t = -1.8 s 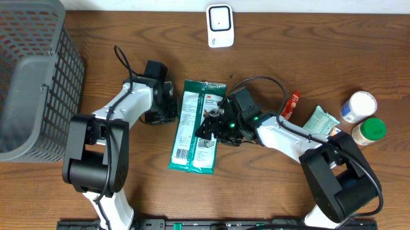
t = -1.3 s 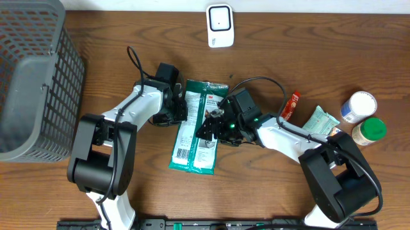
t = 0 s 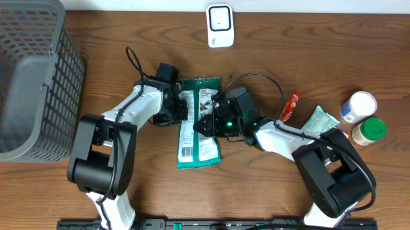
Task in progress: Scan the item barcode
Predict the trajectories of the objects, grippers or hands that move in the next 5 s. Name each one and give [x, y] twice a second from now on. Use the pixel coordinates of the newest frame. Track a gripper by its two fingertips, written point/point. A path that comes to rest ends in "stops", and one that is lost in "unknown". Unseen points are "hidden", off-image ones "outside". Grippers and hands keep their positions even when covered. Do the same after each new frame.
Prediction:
green and white 3M packet: [199, 123] [199, 125] [207, 122] [224, 110] [243, 95] [261, 81] [245, 53] [220, 24] [191, 13] stops
robot's left gripper: [181, 121]/[182, 121] [179, 121]/[180, 121] [140, 84]/[142, 84] [110, 80]/[117, 78] [99, 84]/[124, 74] stops
robot's right gripper: [194, 128]/[201, 129] [197, 133]/[197, 133] [206, 131]/[206, 131] [228, 128]/[228, 128] [235, 128]/[235, 128] [257, 101]/[257, 101] [257, 62]/[257, 62] [220, 29]/[220, 29] [199, 16]/[199, 16] [204, 10]/[204, 10] [194, 22]/[194, 22]

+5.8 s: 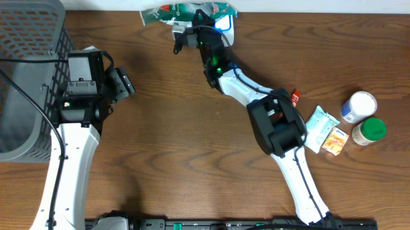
green and white 3M packet: [188, 13] [191, 12] [196, 14] [220, 13] [262, 22] [298, 54] [314, 75] [309, 84] stops
red stick sachet: [288, 111] [288, 111] [288, 111] [288, 111] [288, 111] [288, 111] [286, 110] [279, 109] stops
robot's right gripper: [199, 11]/[199, 11] [203, 19]/[203, 19] [202, 18]/[202, 18] [211, 1]/[211, 1] [263, 20]/[263, 20] [317, 61]/[317, 61] [298, 82]/[322, 80] [301, 82]/[331, 79] [309, 69]/[342, 66] stops

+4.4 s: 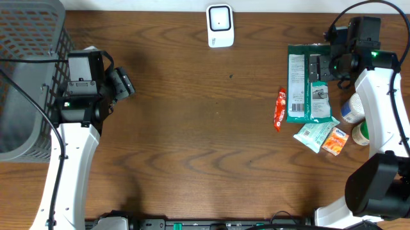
robot's right gripper: [309, 69]/[342, 66] [309, 70]/[342, 66] [331, 59]/[381, 50] [353, 142]/outside [326, 175]/[379, 166] [322, 131]/[375, 126] [309, 124]/[352, 120] [296, 129]/[332, 126] [294, 131]/[329, 129] stops

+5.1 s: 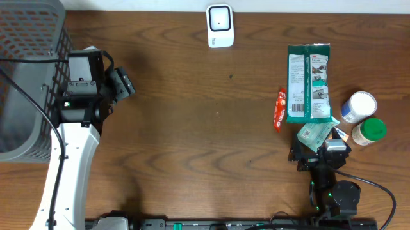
robot's left gripper: [98, 84]/[125, 74] [78, 88]/[110, 77] [67, 141]/[103, 131] [79, 158]/[111, 149] [60, 136]/[97, 132] [71, 129]/[103, 128] [86, 128]/[114, 124] [113, 130]/[142, 132] [118, 130]/[147, 136] [104, 133]/[134, 133] [104, 133]/[133, 132]

